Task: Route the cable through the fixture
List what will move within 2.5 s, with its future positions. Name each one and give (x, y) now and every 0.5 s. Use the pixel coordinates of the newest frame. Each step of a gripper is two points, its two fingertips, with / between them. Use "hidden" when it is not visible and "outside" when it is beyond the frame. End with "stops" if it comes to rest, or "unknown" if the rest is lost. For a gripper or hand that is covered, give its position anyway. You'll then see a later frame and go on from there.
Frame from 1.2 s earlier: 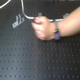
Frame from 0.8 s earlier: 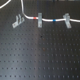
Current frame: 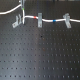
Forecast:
robot gripper: (22, 10)/(24, 9) (19, 11)/(21, 11) (19, 15)/(20, 14) (18, 14)/(19, 13) (17, 14)/(19, 13) (17, 15)/(19, 15)

